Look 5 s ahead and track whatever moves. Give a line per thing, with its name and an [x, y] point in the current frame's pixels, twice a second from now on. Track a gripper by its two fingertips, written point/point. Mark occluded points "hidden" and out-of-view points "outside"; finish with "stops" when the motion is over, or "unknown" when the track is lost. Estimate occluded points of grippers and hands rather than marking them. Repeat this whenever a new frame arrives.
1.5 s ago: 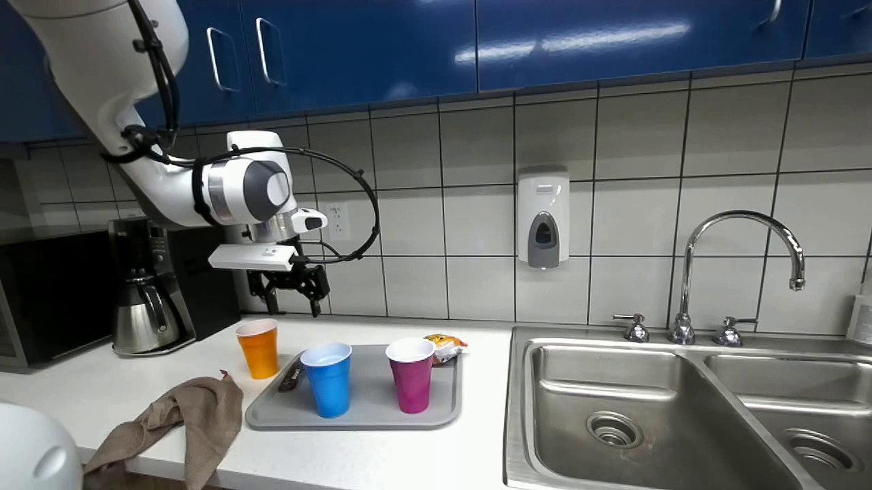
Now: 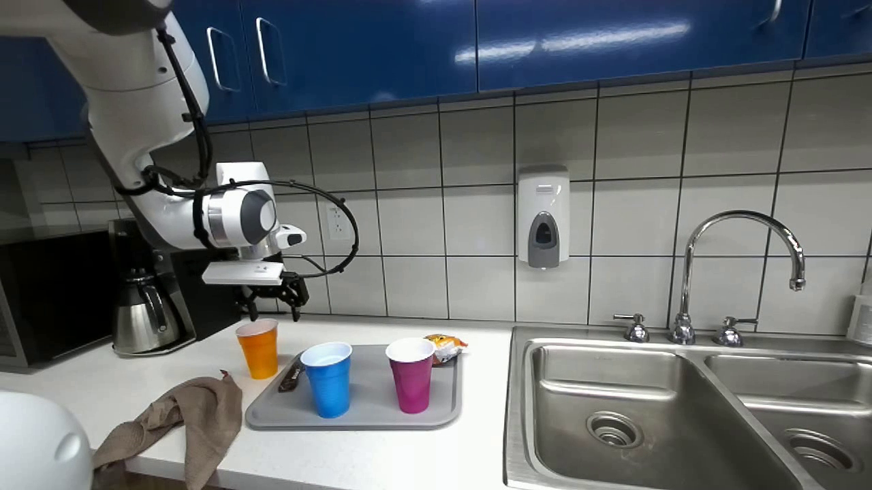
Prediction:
orange plastic cup: [259, 348] [259, 348] [259, 348] [259, 348] [259, 348] [255, 348] [246, 340] [261, 321] [288, 312] [314, 316] [326, 326]
gripper: [296, 318]/[257, 319] [296, 323]/[257, 325] [298, 328]/[259, 331] [295, 330]/[257, 334] [286, 333]/[267, 335] [275, 334]/[273, 334] [265, 327]/[264, 328] [274, 304]/[272, 304] [307, 298]/[305, 298] [335, 301]/[333, 301] [344, 314]/[342, 314]

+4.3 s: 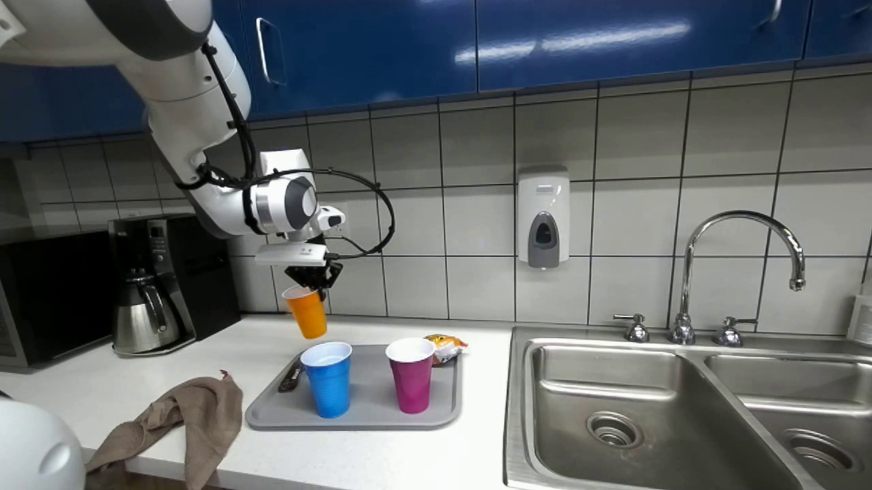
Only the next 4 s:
orange plastic cup: [305, 312] [324, 321] [326, 332] [324, 341] stops
gripper: [323, 298]/[322, 298] [342, 307]/[341, 307] [344, 321]/[342, 321] [342, 331]/[340, 331] [349, 333]/[332, 332] [360, 317]/[324, 316] [355, 309]/[317, 308] [347, 303]/[306, 304] [342, 303]/[299, 304]

